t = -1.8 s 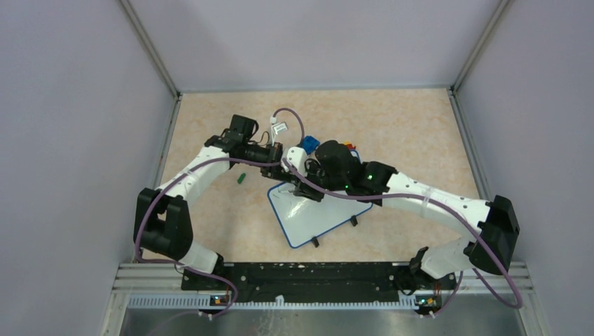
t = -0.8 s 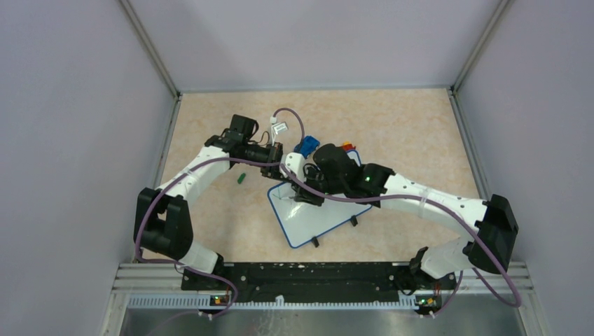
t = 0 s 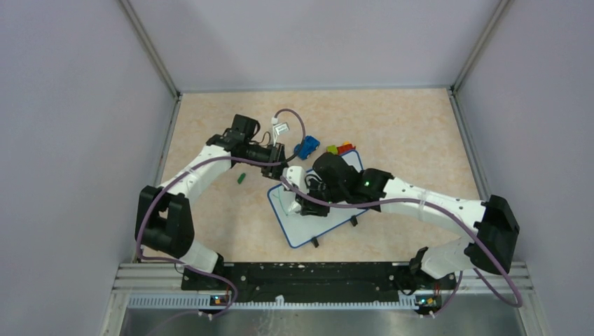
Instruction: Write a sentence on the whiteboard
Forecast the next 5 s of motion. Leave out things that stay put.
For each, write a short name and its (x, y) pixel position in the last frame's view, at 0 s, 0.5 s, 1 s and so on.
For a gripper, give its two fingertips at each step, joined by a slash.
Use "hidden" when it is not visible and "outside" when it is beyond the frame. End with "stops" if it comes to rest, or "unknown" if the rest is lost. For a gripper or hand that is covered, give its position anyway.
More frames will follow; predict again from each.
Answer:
white marker with green tip: (301, 211) (303, 200) (303, 198) (302, 198) (302, 198) (304, 202) (305, 203) (305, 198) (303, 195) (301, 195) (305, 192)
robot's left gripper: (296, 182)/(298, 182) (284, 175)/(286, 175) stops
robot's right gripper: (301, 211)/(301, 209) (301, 199)/(302, 197) (301, 197)/(301, 195) (301, 197)/(301, 195) (300, 198)/(301, 197) (304, 204)/(304, 202) (306, 201)/(306, 200) (305, 196)/(306, 194) (303, 193)/(303, 191) (299, 195)/(300, 193) (304, 190)/(304, 189)

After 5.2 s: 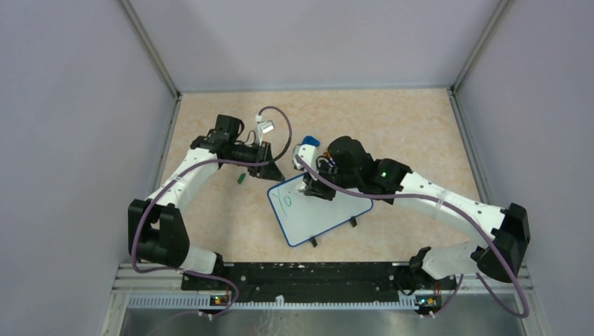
robot's left gripper: (283, 178)/(285, 179) (283, 179)/(285, 179) (283, 179)/(285, 179) (283, 178)/(285, 178) (284, 178)/(285, 178) (283, 178)/(285, 179) (283, 178)/(285, 179) (283, 178)/(285, 179) (283, 178)/(285, 179) (279, 165)/(284, 168) (285, 171)/(289, 174)
robot's right gripper: (305, 191)/(305, 189) (306, 195)/(307, 193) (306, 194)/(306, 192) (308, 194)/(309, 192) (310, 199)/(311, 197) (312, 195)/(313, 193) (312, 189)/(313, 187) (312, 190)/(312, 188) (315, 198)/(315, 196) (317, 192)/(318, 190) (318, 186)/(318, 184)

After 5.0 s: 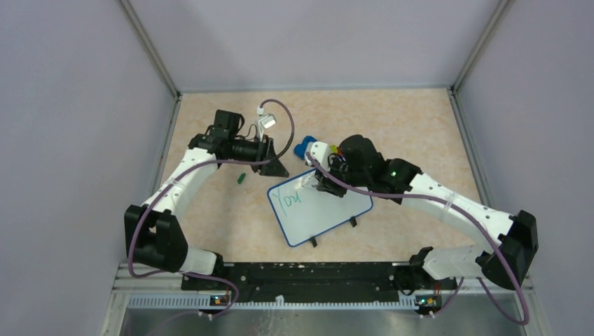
white marker with green tip: (318, 187) (323, 191) (322, 191) (319, 191) (319, 193) (324, 195) (324, 194) (324, 194) (328, 195) (327, 190) (325, 188)
robot's right gripper: (318, 186)/(318, 184) (322, 192)/(323, 190) (322, 190)/(323, 188) (319, 191)/(320, 190) (319, 194)/(320, 192) (323, 194)/(324, 192) (323, 189)/(324, 187) (323, 191)/(324, 189) (328, 194)/(328, 192) (326, 189)/(327, 187) (325, 186)/(326, 184)

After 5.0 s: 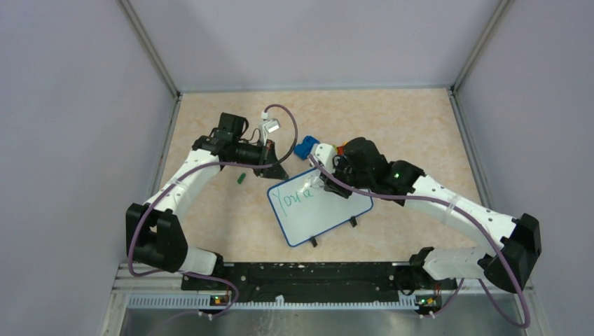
white marker with green tip: (325, 187) (328, 194) (329, 193) (330, 188) (333, 187) (334, 188) (334, 188) (338, 185) (337, 182) (333, 185) (334, 194)
robot's right gripper: (326, 186)/(326, 184) (330, 195)/(331, 193) (328, 192)/(329, 191) (330, 186)/(331, 185) (332, 186)/(332, 184) (333, 188)/(334, 186) (332, 187)/(333, 185) (338, 185)/(338, 183) (336, 181)/(337, 179) (331, 185)/(332, 183) (334, 195)/(335, 193)

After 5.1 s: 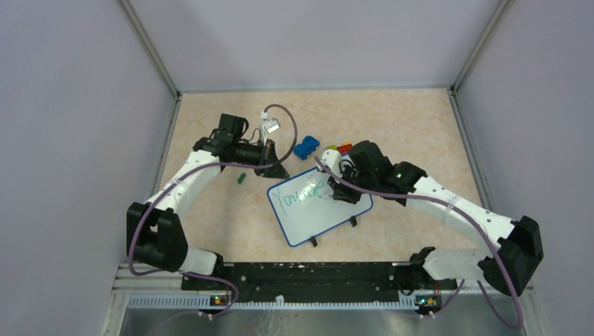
white marker with green tip: (334, 195) (338, 192) (343, 183) (349, 179) (348, 184) (346, 181) (341, 188) (345, 189) (348, 183) (350, 190) (343, 197)
robot's right gripper: (334, 195)/(335, 193) (338, 192)/(339, 190) (345, 180)/(345, 178) (348, 177)/(349, 175) (347, 184)/(348, 182) (345, 182)/(346, 180) (340, 186)/(341, 185) (346, 191)/(347, 189) (347, 178)/(347, 176) (349, 189)/(350, 188) (350, 186)/(350, 184)

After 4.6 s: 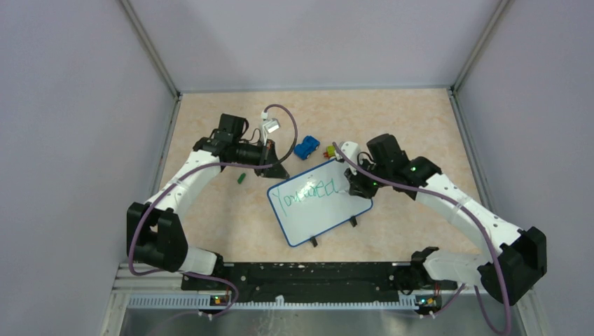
white marker with green tip: (351, 191) (341, 199) (331, 207) (320, 214) (319, 219) (318, 222) (317, 224) (312, 229) (310, 232) (312, 230) (315, 230)
robot's left gripper: (290, 177)/(290, 177) (289, 172)/(291, 174) (289, 172)/(292, 176) (292, 185)/(295, 189) stops
robot's right gripper: (351, 190)/(352, 189) (349, 187)/(349, 186) (331, 208)/(331, 206) (310, 213)/(311, 211) (308, 217)/(308, 215) (310, 219)/(310, 217) (309, 221)/(309, 219) (307, 226)/(307, 224) (309, 228)/(309, 226) (311, 223)/(311, 221) (314, 225)/(314, 223)

